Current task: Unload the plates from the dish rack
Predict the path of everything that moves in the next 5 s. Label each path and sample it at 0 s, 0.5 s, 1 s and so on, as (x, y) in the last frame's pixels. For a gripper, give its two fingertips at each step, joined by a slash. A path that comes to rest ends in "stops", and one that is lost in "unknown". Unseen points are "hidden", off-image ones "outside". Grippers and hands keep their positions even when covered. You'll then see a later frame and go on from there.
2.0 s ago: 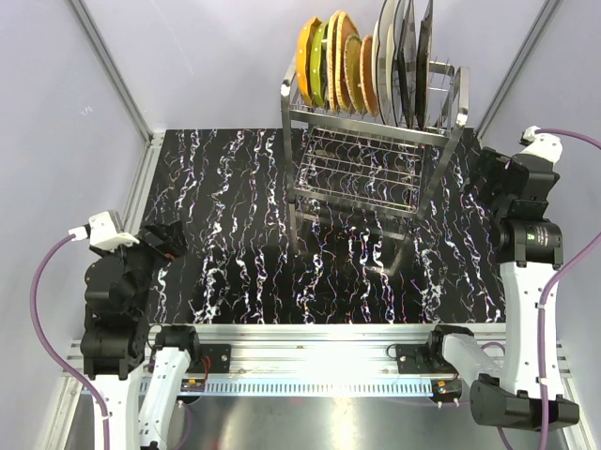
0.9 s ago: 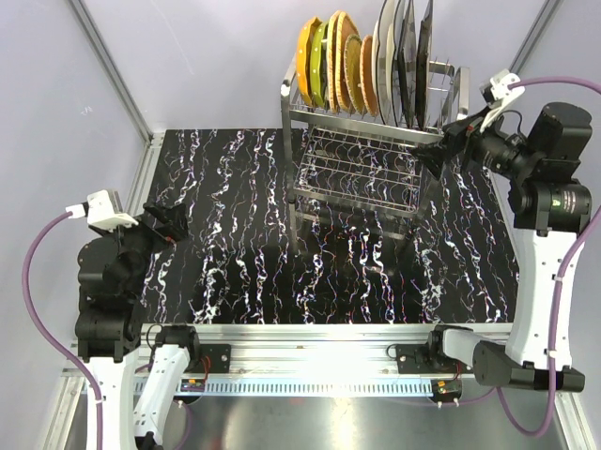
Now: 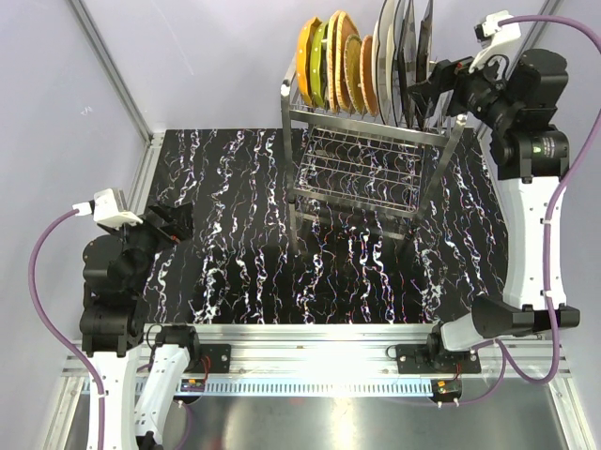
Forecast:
square cream floral plate: (424, 64) (423, 64) (422, 64) (429, 63) (431, 62) (431, 60) (431, 58) (430, 56) (433, 54) (433, 71) (433, 92)
robot's left gripper: (157, 213)/(190, 202) (157, 213)/(190, 202) (157, 213)/(190, 202) (158, 213)/(190, 202) (158, 213)/(190, 203) (157, 214)/(189, 204) (160, 214)/(191, 204) (163, 212)/(193, 202) (169, 205)/(197, 196) (174, 199)/(200, 191) (184, 195)/(207, 185)
robot's right gripper: (411, 87)/(447, 75) (413, 78)/(442, 70) (411, 82)/(421, 79) (427, 77)/(427, 77) (427, 75)/(427, 75) (428, 72)/(428, 72) (430, 62)/(430, 62) (429, 61)/(429, 61) (432, 64)/(432, 64) (448, 65)/(448, 65) (453, 105)/(453, 105)

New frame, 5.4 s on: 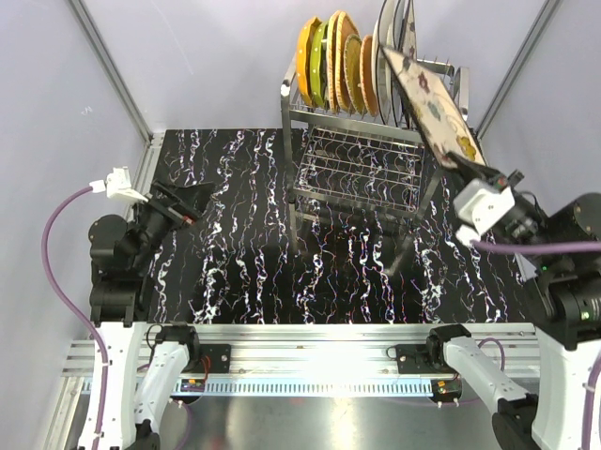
square cream floral plate: (432, 108) (391, 194) (369, 231) (363, 250) (358, 255) (356, 256) (357, 254) (351, 254) (333, 252) (308, 247) (265, 235)
robot's left gripper: (194, 192)/(213, 182) (217, 194)/(228, 181) (255, 218)/(261, 195) (290, 235)/(301, 209) (313, 249)/(327, 227) (322, 245)/(329, 235) (327, 245)/(328, 243) (326, 248)/(326, 248) (313, 246)/(313, 246) (278, 238)/(278, 238) (232, 234)/(232, 234)
robot's right gripper: (448, 152)/(449, 152) (416, 223)/(416, 223) (395, 252)/(395, 252) (390, 268)/(390, 268) (384, 271)/(384, 271) (382, 272)/(382, 272) (382, 272)/(382, 272) (380, 281)/(379, 263) (378, 285)/(379, 254) (380, 282)/(383, 249) (382, 267)/(394, 231)

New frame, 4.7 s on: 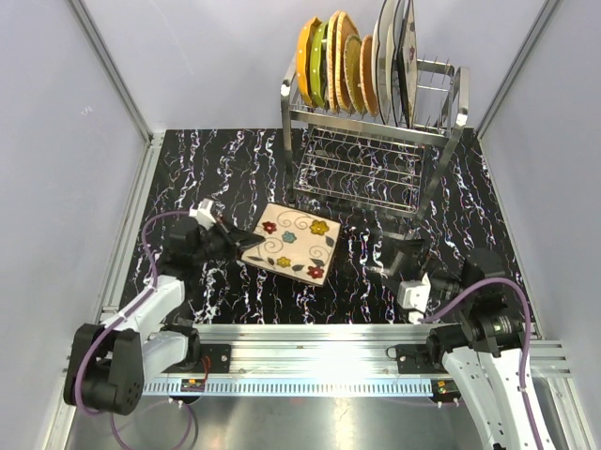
square cream floral plate: (292, 243) (248, 231) (215, 211) (199, 179) (191, 159) (187, 161) stops
robot's left gripper: (263, 237)/(263, 237) (213, 236)/(213, 235) (189, 230)/(189, 230) (183, 192)/(183, 192) (177, 172)/(177, 172) (177, 186)/(177, 170) (171, 199)/(175, 174) (170, 188)/(186, 166) (159, 195)/(188, 183) (156, 222)/(189, 212) (159, 225)/(192, 215)
robot's right gripper: (381, 277)/(388, 242) (381, 264)/(396, 230) (380, 266)/(395, 231) (380, 269)/(394, 234) (382, 265)/(397, 231) (385, 261)/(401, 226) (388, 256)/(406, 220) (383, 192)/(410, 165) (394, 105)/(430, 94) (399, 92)/(429, 82) (401, 83)/(417, 77)

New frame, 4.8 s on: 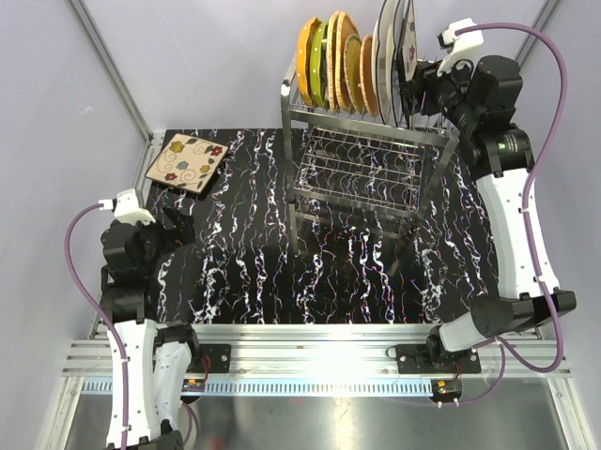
square cream floral plate: (408, 61) (408, 61) (408, 60) (412, 54) (420, 40) (423, 32) (431, 33) (436, 60) (404, 118) (373, 176) (350, 223)
robot's left gripper: (159, 226)/(191, 216) (160, 225)/(192, 215) (161, 225)/(193, 216) (161, 224)/(193, 215) (162, 224)/(194, 215) (166, 223)/(196, 213) (172, 216)/(197, 202) (189, 206)/(209, 194) (203, 195)/(216, 184) (230, 206)/(236, 191) (254, 222)/(254, 198)
robot's right gripper: (402, 86)/(423, 78) (399, 83)/(415, 76) (395, 93)/(411, 87) (408, 85)/(408, 85) (412, 74)/(412, 74) (416, 54)/(416, 54) (422, 57)/(422, 57) (441, 78)/(441, 78) (430, 143)/(430, 143) (397, 200)/(397, 200) (382, 236)/(382, 236)

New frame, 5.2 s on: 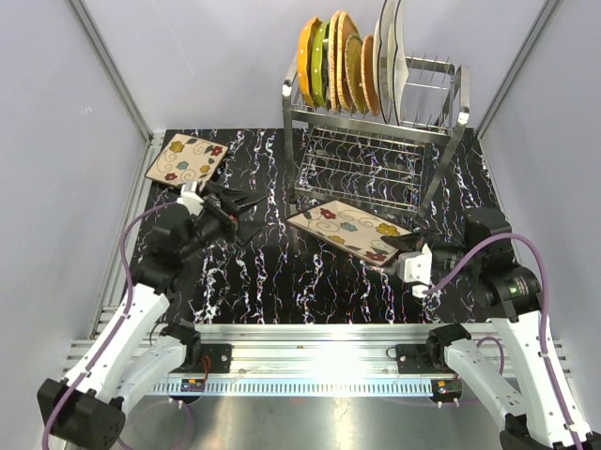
square cream floral plate: (349, 232) (346, 246) (341, 258) (342, 259) (338, 270) (314, 266) (278, 247) (227, 219) (201, 190) (183, 163) (178, 157)
robot's left gripper: (265, 220)/(265, 194) (293, 228)/(300, 201) (313, 249)/(325, 230) (319, 251)/(323, 247) (322, 252)/(323, 251) (297, 251)/(297, 251) (254, 241)/(254, 241) (207, 225)/(207, 225) (184, 200)/(184, 199) (168, 174)/(168, 173) (166, 168)/(166, 168)
robot's right gripper: (381, 240)/(381, 240) (377, 249)/(377, 249) (372, 255)/(372, 255) (370, 258)/(370, 258) (372, 276)/(367, 255) (372, 280)/(370, 251) (369, 271)/(373, 233) (361, 260)/(371, 225) (361, 260)/(371, 226) (361, 258)/(374, 224) (362, 254)/(374, 221)

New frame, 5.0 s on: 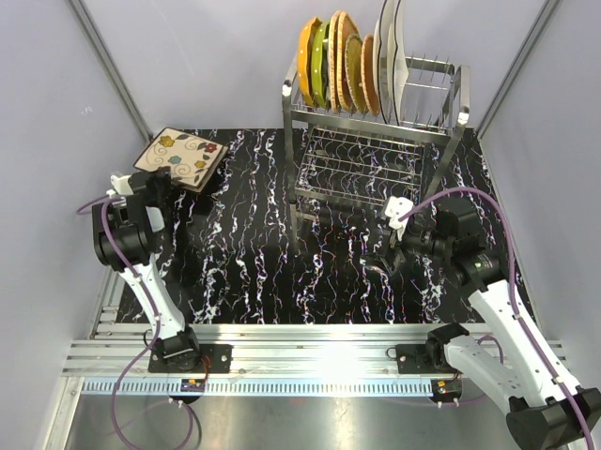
robot's left gripper: (166, 168)/(166, 168) (167, 167)/(167, 167) (171, 175)/(171, 164) (170, 181)/(175, 158) (169, 188)/(178, 165) (168, 184)/(178, 161) (164, 187)/(179, 165) (154, 195)/(178, 178) (151, 213)/(180, 198) (158, 226)/(187, 212) (159, 226)/(188, 213)
robot's right gripper: (362, 255)/(374, 221) (361, 252)/(374, 219) (361, 250)/(374, 218) (362, 248)/(376, 215) (363, 248)/(377, 214) (363, 248)/(378, 214) (360, 217)/(378, 184) (364, 136)/(396, 116) (379, 91)/(415, 84) (386, 84)/(414, 78) (385, 82)/(402, 77)

